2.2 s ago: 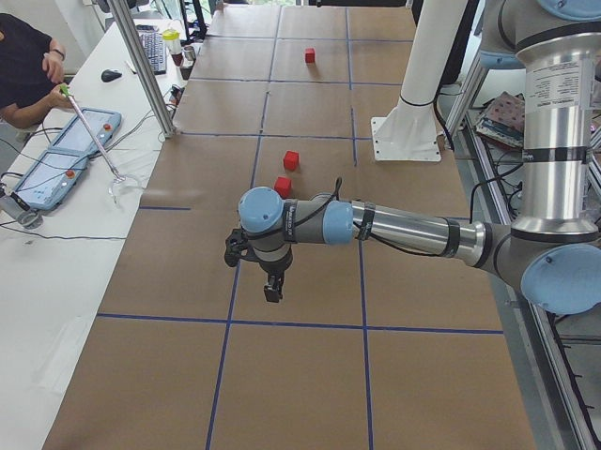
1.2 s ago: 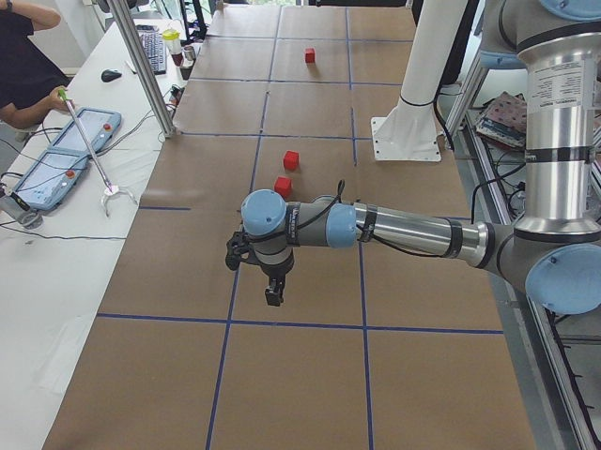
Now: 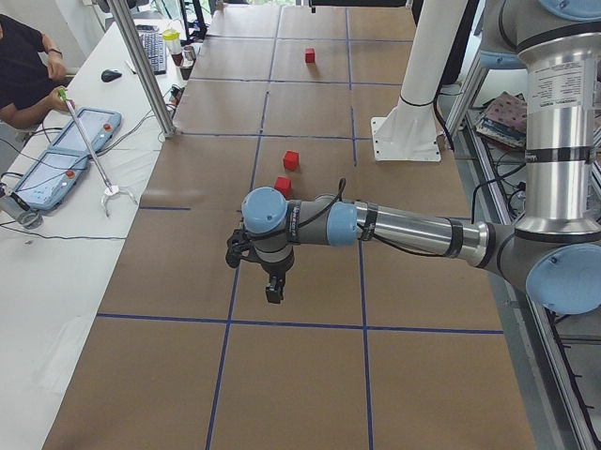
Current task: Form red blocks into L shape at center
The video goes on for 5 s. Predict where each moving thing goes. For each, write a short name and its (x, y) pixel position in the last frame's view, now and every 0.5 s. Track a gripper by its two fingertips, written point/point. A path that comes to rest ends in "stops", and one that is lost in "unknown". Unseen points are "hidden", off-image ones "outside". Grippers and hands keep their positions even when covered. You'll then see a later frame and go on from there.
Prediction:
red cube: (310, 56) (310, 56) (310, 56) (310, 56) (310, 56) (310, 56) (309, 60) (306, 70) (307, 92) (307, 113) (307, 127)
robot's left gripper: (279, 297)/(286, 265) (279, 296)/(286, 264) (279, 296)/(286, 264) (278, 295)/(286, 263) (278, 295)/(286, 263) (278, 294)/(286, 262) (278, 294)/(286, 262) (278, 294)/(286, 262) (277, 293)/(285, 262) (278, 288)/(284, 256) (276, 280)/(281, 249)
robot's right gripper: (315, 16)/(312, 10) (311, 33)/(309, 26) (311, 47)/(309, 39) (310, 53)/(308, 45) (311, 58)/(309, 50) (311, 60)/(309, 52) (309, 60)/(307, 55) (306, 73)/(305, 69) (307, 105)/(308, 100) (304, 125)/(306, 120) (306, 132)/(308, 126)

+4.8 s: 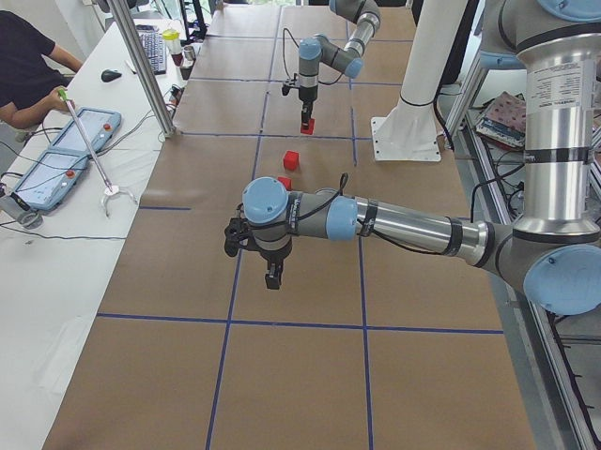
robot's left gripper: (277, 283)/(282, 251) (275, 278)/(281, 247) (275, 279)/(281, 247) (274, 278)/(281, 247) (273, 275)/(280, 243) (266, 252)/(277, 224) (268, 204)/(278, 179) (286, 169)/(294, 149) (291, 164)/(298, 147) stops
robot's right gripper: (305, 130)/(307, 124) (306, 135)/(308, 128) (305, 137)/(307, 130) (305, 137)/(307, 130) (303, 135)/(306, 124) (306, 113)/(308, 105) (307, 82)/(309, 76) (309, 67)/(311, 62) stops

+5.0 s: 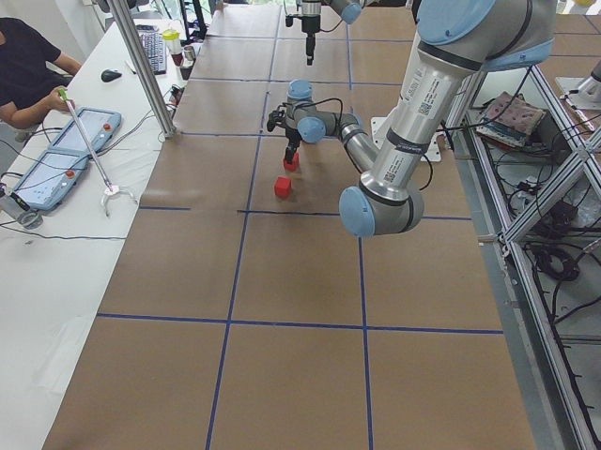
red cube: (291, 160) (291, 160) (291, 157) (290, 155) (286, 143) (286, 137) (290, 134) (293, 132) stops
robot's left gripper: (290, 164)/(296, 148) (286, 165)/(293, 150) (285, 166)/(291, 153) (286, 160)/(290, 151) (281, 146)/(284, 137) (279, 137)/(281, 128) (286, 135)/(287, 127) (289, 137)/(290, 129) stops

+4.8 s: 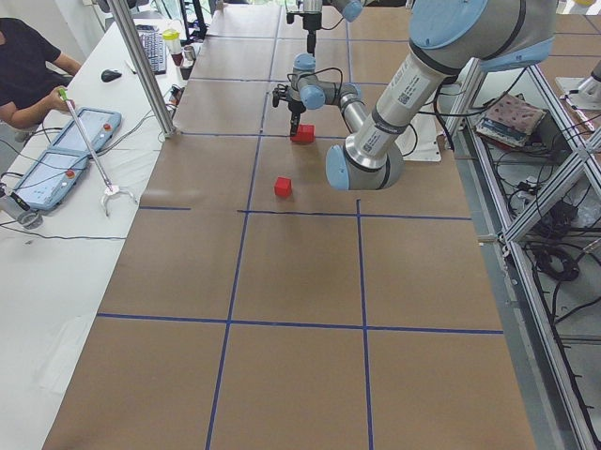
robot's left gripper: (293, 136)/(293, 128) (293, 137)/(293, 129) (291, 138)/(293, 126) (287, 133)/(289, 118) (272, 153)/(278, 138) (266, 176)/(272, 160) (266, 187)/(273, 171) (267, 192)/(274, 175) (269, 192)/(275, 175) (272, 193)/(279, 176) (273, 194)/(279, 178)

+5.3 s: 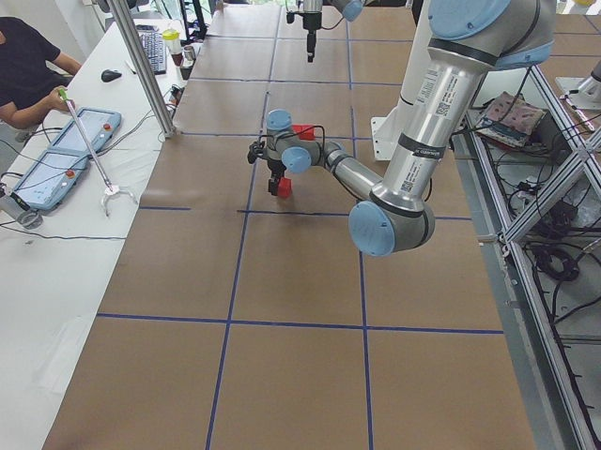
red cube: (283, 187) (283, 187) (284, 187) (283, 172) (284, 160) (289, 152) (294, 145) stops
robot's left gripper: (274, 195)/(281, 178) (276, 194)/(281, 181) (278, 194)/(281, 184) (279, 187)/(282, 177) (281, 163)/(278, 153) (295, 154)/(286, 147) (300, 152)/(288, 149) (300, 150)/(288, 148) stops

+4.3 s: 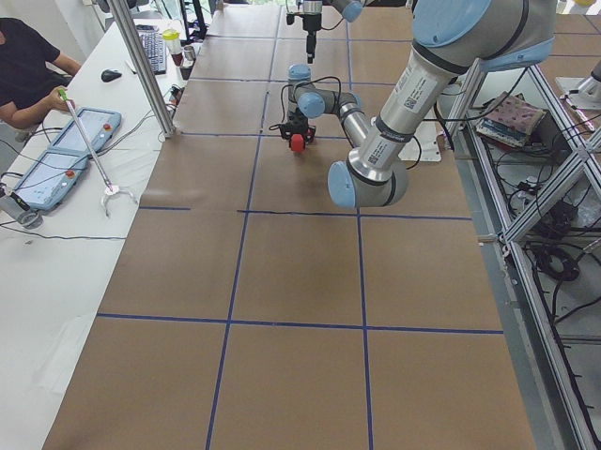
robot's left gripper: (304, 149)/(291, 147) (303, 148)/(290, 147) (302, 147)/(290, 146) (302, 146)/(289, 146) (301, 146)/(289, 146) (302, 146)/(288, 145) (306, 143)/(285, 142) (306, 132)/(285, 129) (308, 136)/(288, 126) (296, 169)/(283, 153) (282, 220)/(278, 197)
robot's right gripper: (310, 65)/(312, 60) (310, 65)/(312, 60) (310, 65)/(312, 60) (310, 65)/(312, 60) (310, 65)/(312, 60) (310, 65)/(312, 60) (310, 65)/(312, 60) (310, 63)/(312, 59) (304, 49)/(307, 44) (300, 29)/(302, 23) (304, 17)/(303, 10)

